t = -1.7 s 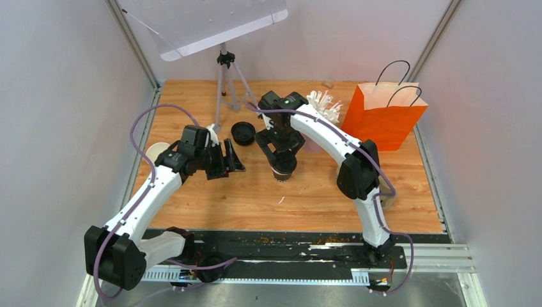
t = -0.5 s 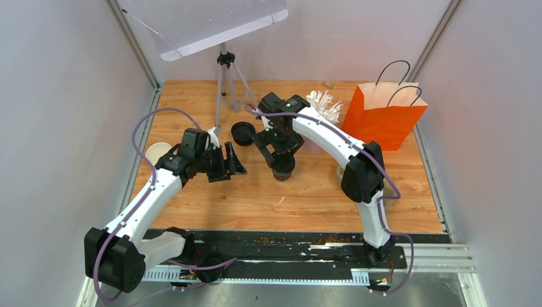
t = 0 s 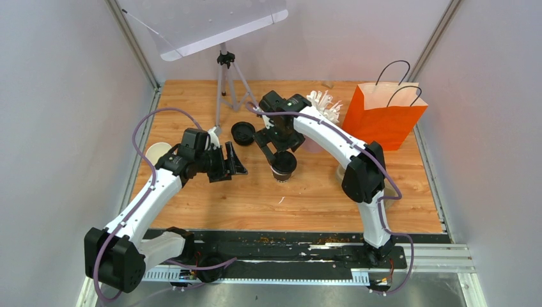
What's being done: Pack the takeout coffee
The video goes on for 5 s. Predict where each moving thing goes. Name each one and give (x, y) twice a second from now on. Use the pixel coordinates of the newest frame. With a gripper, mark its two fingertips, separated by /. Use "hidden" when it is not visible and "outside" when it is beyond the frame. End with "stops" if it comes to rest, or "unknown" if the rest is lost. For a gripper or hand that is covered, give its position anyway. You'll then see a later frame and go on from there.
robot's left gripper: (232, 177)/(246, 172) (248, 169)/(261, 164) (260, 164)/(272, 160) (267, 157)/(278, 156) (270, 159)/(279, 158) (272, 158)/(279, 159) (270, 159)/(279, 160) stops
robot's right gripper: (271, 163)/(292, 150) (282, 163)/(294, 156) (281, 158)/(289, 154) (287, 157)/(295, 154) (284, 157)/(292, 153) (290, 160)/(299, 156) (301, 158)/(310, 154) (301, 161)/(310, 157) (298, 162)/(307, 158) (296, 162)/(305, 159) (293, 162)/(302, 159)

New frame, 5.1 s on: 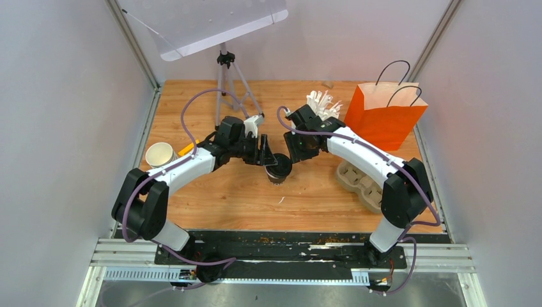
robot's right gripper: (292, 162)/(301, 159) (291, 162)/(300, 159) (290, 159)/(300, 156) (283, 160)/(291, 158) (281, 162)/(284, 161) (280, 162)/(283, 161) (280, 162)/(283, 161) (280, 162)/(283, 162) (280, 163)/(283, 162) (279, 160)/(284, 159) (282, 157)/(289, 155)

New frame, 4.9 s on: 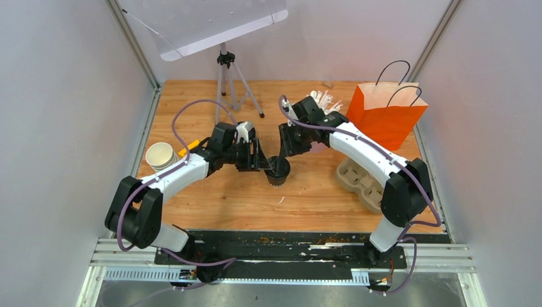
robot's left gripper: (260, 169)/(272, 168) (263, 168)/(271, 167) (265, 168)/(271, 167) (263, 146)/(275, 145) (231, 141)/(253, 139) (201, 151)/(227, 149) (187, 151)/(214, 151) stops
robot's right gripper: (281, 156)/(289, 154) (286, 163)/(290, 163) (287, 163)/(290, 162) (285, 152)/(293, 151) (269, 151)/(291, 144) (266, 164)/(286, 151) (268, 171)/(287, 156) (268, 171)/(285, 158) (269, 171)/(283, 159) (271, 163)/(285, 153) (267, 162)/(287, 148)

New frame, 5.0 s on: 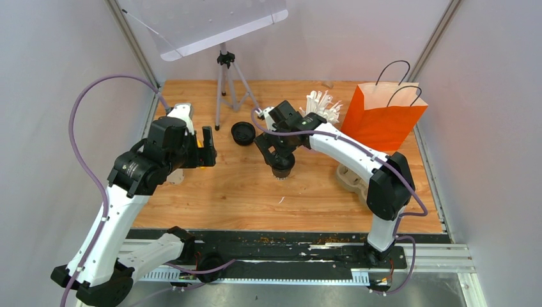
black coffee cup with lid: (282, 164) (282, 164) (281, 164) (281, 156) (285, 138) (285, 135) stops
robot's left gripper: (188, 154)/(215, 153) (187, 154)/(215, 153) (186, 154)/(214, 153) (185, 156)/(213, 155) (184, 158)/(212, 157) (184, 159)/(212, 158) (178, 157)/(203, 153) (162, 152)/(183, 145) (161, 148)/(173, 144) (165, 150)/(170, 148) (166, 147)/(170, 145)
robot's right gripper: (268, 162)/(287, 148) (270, 163)/(289, 149) (272, 165)/(290, 151) (271, 154)/(288, 141) (275, 134)/(293, 124) (272, 130)/(292, 118) (268, 122)/(288, 111) (264, 139)/(282, 126) (274, 154)/(291, 140) stops

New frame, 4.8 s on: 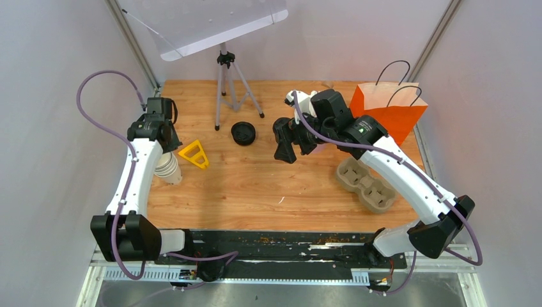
black paper cup with white inside: (162, 158) (166, 157) (170, 156) (170, 156) (169, 155) (166, 151) (160, 142) (181, 140) (223, 156) (258, 177) (267, 181)
robot's left gripper: (168, 149)/(168, 149) (162, 148)/(172, 144) (169, 147)/(180, 143) (174, 147)/(181, 145) (176, 145)/(176, 145) (172, 141)/(172, 141) (164, 132)/(164, 132) (171, 116)/(171, 116) (239, 150)/(239, 150) (268, 171)/(268, 171) (273, 170)/(287, 175)
robot's right gripper: (275, 156)/(292, 142) (277, 158)/(293, 144) (278, 159)/(295, 145) (279, 160)/(296, 145) (279, 160)/(296, 146) (279, 160)/(295, 146) (279, 160)/(296, 145) (281, 158)/(299, 144) (298, 161)/(320, 149) (313, 161)/(338, 152) (314, 163)/(338, 153)

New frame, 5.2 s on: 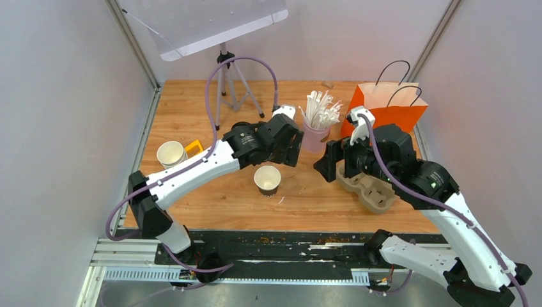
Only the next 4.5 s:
black plastic lid: (243, 132) hidden hidden (243, 132) (243, 132) (242, 132) (241, 129) (243, 123) (253, 146) (266, 140)
robot's left gripper: (270, 150)/(293, 157) (235, 149)/(251, 144) (231, 134)/(239, 127) (229, 135)/(235, 130) (229, 137)/(232, 134) (231, 134)/(231, 134) (229, 131)/(229, 131) (230, 126)/(230, 126) (241, 152)/(241, 151) (258, 148)/(258, 148)
robot's right gripper: (315, 165)/(339, 154) (317, 159)/(342, 150) (311, 142)/(337, 135) (311, 140)/(338, 135) (313, 141)/(341, 137) (314, 141)/(342, 137) (313, 144)/(340, 139) (304, 151)/(328, 143) (287, 161)/(305, 145) (275, 163)/(288, 132)

